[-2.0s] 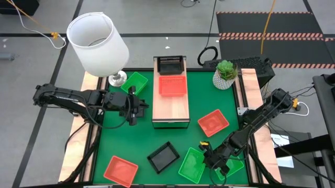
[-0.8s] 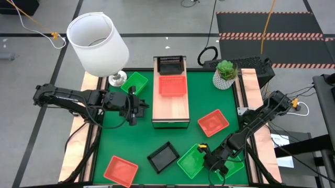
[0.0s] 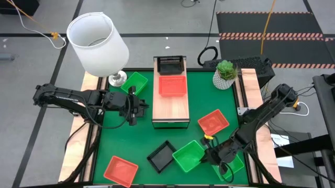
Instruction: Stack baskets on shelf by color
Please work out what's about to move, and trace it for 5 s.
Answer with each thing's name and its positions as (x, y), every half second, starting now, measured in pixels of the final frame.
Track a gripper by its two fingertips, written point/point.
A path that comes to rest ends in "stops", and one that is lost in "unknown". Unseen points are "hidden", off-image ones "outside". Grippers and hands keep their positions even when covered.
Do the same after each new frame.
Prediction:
green plastic basket: (189, 156) (185, 148) (182, 127) (173, 108) (169, 102) (170, 105) stops
robot's left gripper: (149, 106)/(149, 107) (148, 104)/(148, 105) (142, 101)/(142, 102) (142, 101)/(142, 102) (141, 100)/(142, 101) (141, 100)/(142, 101) (142, 100)/(142, 101) (142, 100)/(142, 101) (142, 100)/(142, 101) (142, 100)/(142, 101) (145, 101)/(145, 102)
robot's right gripper: (199, 163)/(199, 162) (195, 156)/(195, 155) (191, 136)/(191, 136) (179, 117)/(179, 116) (173, 113)/(174, 112) (176, 113)/(176, 113) (176, 114)/(176, 113) (176, 115)/(176, 115) (174, 116)/(174, 113) (176, 111)/(177, 105) (187, 92)/(188, 88)

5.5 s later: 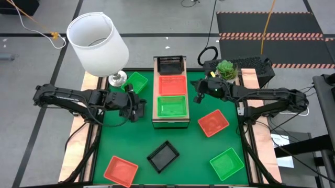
robot's left gripper: (147, 101)/(147, 102) (147, 101)/(147, 102) (147, 101)/(147, 102) (145, 102)/(145, 103) (138, 106)/(138, 107) (133, 111)/(134, 116) (128, 114)/(129, 120) (126, 114)/(128, 119) (126, 113)/(127, 119) (127, 116)/(127, 117) (129, 114)/(129, 114)
robot's right gripper: (189, 81)/(189, 81) (187, 84)/(187, 84) (184, 85)/(184, 85) (189, 85)/(189, 85) (198, 89)/(198, 89) stops

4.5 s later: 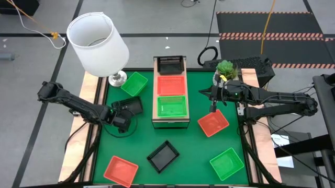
black plastic basket: (130, 107) (133, 105) (143, 82) (156, 70) (169, 57) (171, 56) (170, 58) (169, 60) (169, 62) stops
robot's left gripper: (127, 116)/(127, 117) (129, 114)/(129, 114) (139, 92)/(139, 93) (150, 70)/(150, 70) (165, 64)/(165, 64) (166, 66)/(166, 66) (164, 66)/(164, 66) (163, 67)/(163, 68) (163, 67)/(163, 68) (165, 65)/(165, 69) (162, 70)/(163, 74)

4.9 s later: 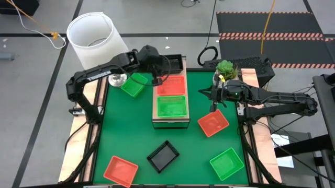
red plastic basket: (213, 123) (213, 123) (213, 123) (213, 123) (213, 123) (213, 123) (213, 119) (208, 102) (198, 91) (185, 84) (171, 77)
robot's left gripper: (164, 66)/(165, 70) (158, 87)/(159, 91) (148, 93)/(149, 97) (147, 99)/(148, 104) (147, 103)/(147, 108) stops
robot's right gripper: (198, 90)/(198, 90) (197, 94)/(197, 93) (204, 122)/(204, 117) (216, 135)/(216, 130) (215, 134)/(215, 129) (216, 132)/(216, 129) (212, 129)/(213, 129) (209, 112)/(209, 111) (198, 95)/(198, 95) (180, 83)/(180, 82) (171, 87)/(171, 87)

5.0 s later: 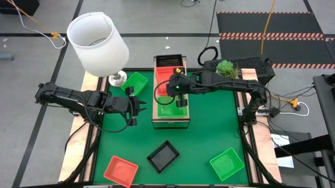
red plastic basket: (171, 77) (171, 76) (172, 78) (172, 79) (172, 84) (172, 84) (172, 84) (170, 84) stops
robot's left gripper: (146, 103)/(146, 108) (145, 104)/(146, 108) (145, 104)/(146, 108) (145, 104)/(146, 108) (145, 104)/(146, 108) (145, 104)/(145, 108) (144, 104)/(145, 109) (145, 104)/(145, 108) (145, 104)/(146, 108) (149, 86)/(150, 90) (151, 83)/(152, 84)
robot's right gripper: (171, 87)/(171, 87) (172, 86)/(172, 85) (173, 87)/(173, 87) (173, 89)/(172, 88) (172, 91)/(172, 87) (173, 93)/(173, 89) (185, 90)/(186, 86) (188, 88)/(188, 87) (184, 88)/(184, 88) stops

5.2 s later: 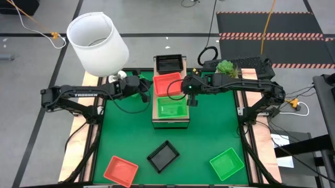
robot's left gripper: (153, 82)/(153, 82) (154, 80)/(154, 80) (154, 76)/(154, 77) (149, 84)/(149, 85) (150, 95)/(150, 96) (150, 97)/(150, 97) (146, 99)/(146, 100) (136, 99)/(137, 102) (135, 93)/(139, 99) (135, 92)/(137, 95) (135, 94)/(135, 94)
robot's right gripper: (185, 88)/(185, 88) (186, 89)/(186, 89) (190, 93)/(190, 93) (196, 100)/(196, 100) (191, 110)/(191, 110) (187, 112)/(187, 112) (187, 114)/(187, 114) (196, 117)/(196, 117) (199, 117)/(199, 117) stops

